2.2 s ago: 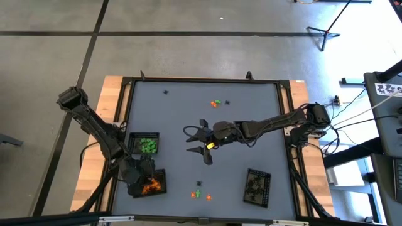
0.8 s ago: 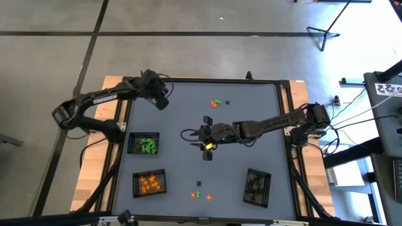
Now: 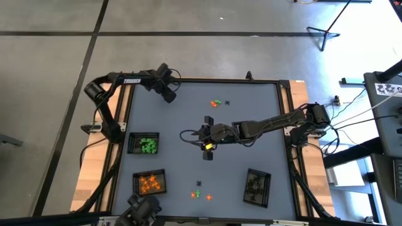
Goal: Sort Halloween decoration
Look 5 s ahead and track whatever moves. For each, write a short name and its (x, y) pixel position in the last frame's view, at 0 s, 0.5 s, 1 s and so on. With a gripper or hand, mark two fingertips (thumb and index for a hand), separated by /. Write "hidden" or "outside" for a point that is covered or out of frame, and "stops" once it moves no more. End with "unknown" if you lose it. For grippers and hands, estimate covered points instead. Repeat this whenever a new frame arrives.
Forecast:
robot's left gripper: (165, 91)/(168, 93) (166, 94)/(167, 94) (169, 96)/(169, 96) (171, 96)/(171, 97) (167, 95)/(170, 99) (168, 95)/(169, 96) (173, 97)/(173, 97) (176, 89)/(179, 93) (173, 85)/(177, 89) (173, 91)/(177, 94) (176, 96)/(176, 97)

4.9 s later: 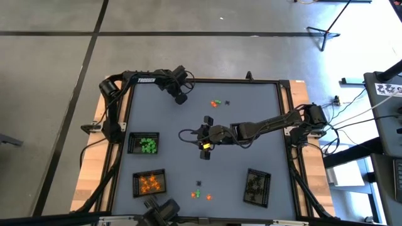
black toy spider: hidden hidden (173, 114) (174, 126) (175, 137) (177, 142) (178, 142) (178, 143) (177, 144) (191, 146) (228, 172)
robot's left gripper: (176, 96)/(176, 96) (175, 97)/(175, 97) (175, 113)/(175, 113) (170, 137)/(170, 137) (176, 143)/(176, 143) (178, 142)/(178, 142) (179, 142)/(179, 142) (179, 142)/(179, 142) (179, 141)/(179, 145) (171, 135)/(169, 144) (171, 134)/(170, 143)
robot's right gripper: (190, 141)/(191, 134) (191, 142)/(192, 134) (183, 139)/(185, 131) (175, 145)/(176, 137) (174, 148)/(175, 140) (174, 148)/(175, 140) (175, 148)/(175, 140) (175, 144)/(175, 144) (176, 144)/(176, 144) (187, 146)/(187, 146) (231, 170)/(231, 170)

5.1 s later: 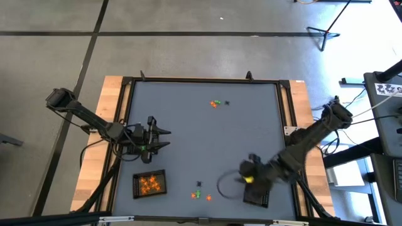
passer-by's hand: outside outside outside outside outside outside outside outside outside (47, 37)/(45, 41) (104, 48)/(101, 53)
robot's right gripper: (239, 180)/(239, 180) (259, 190)/(260, 187) (242, 155)/(245, 150) (231, 109)/(235, 105) (225, 104)/(228, 100) (225, 108)/(228, 106) (227, 109)/(227, 109) (224, 111)/(225, 110) (225, 110)/(229, 107) (227, 112)/(227, 111) (233, 120)/(233, 120)

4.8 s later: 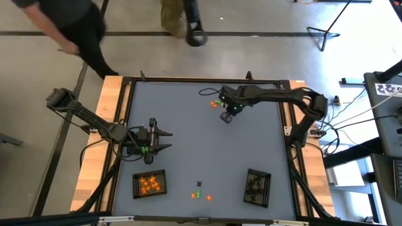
passer-by's hand: (78, 50)/(75, 54) (143, 46)/(140, 51) (208, 47)/(204, 52) (275, 62)/(270, 66) (342, 65)/(337, 69) outside outside outside outside outside outside
robot's right gripper: (230, 112)/(230, 112) (245, 146)/(245, 145) (262, 180)/(263, 179) (245, 164)/(249, 158) (221, 114)/(225, 109) (218, 106)/(221, 102) (217, 105)/(220, 102) (218, 109)/(218, 109) (217, 103)/(218, 101) (216, 97)/(219, 93) (216, 102)/(218, 99)

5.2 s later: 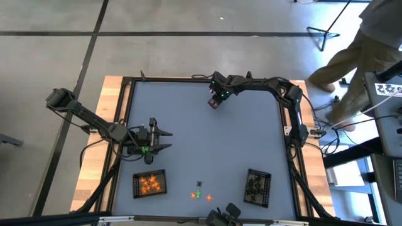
robot's right gripper: (216, 102)/(218, 100) (216, 102)/(219, 100) (217, 101)/(218, 101) (216, 103)/(216, 103) (209, 100)/(213, 96) (212, 101)/(213, 99) (211, 103)/(212, 103) (191, 122)/(191, 122) (177, 142)/(177, 141) (176, 140)/(176, 139) (186, 141)/(186, 140)

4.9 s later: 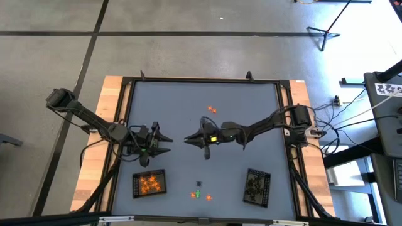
green toy skeleton: (186, 139) (186, 137) (186, 137) (186, 137) (186, 138) (186, 138) (187, 140) (174, 138) (172, 129) (179, 121) (179, 121)
person's hand: outside outside outside (356, 102)/(354, 99) (335, 102)/(334, 97) (344, 95)/(344, 91) (345, 97)/(348, 92) (346, 98)/(348, 93) (345, 103)/(347, 97) (344, 106)/(346, 100) outside
robot's left gripper: (172, 142)/(170, 150) (175, 139)/(174, 147) (179, 137)/(178, 144) (183, 138)/(183, 145) (188, 136)/(188, 144) (188, 135)/(189, 142) (188, 141)/(188, 142) (175, 141)/(175, 141) (145, 140)/(145, 140) (162, 139)/(162, 139) (174, 129)/(174, 131)

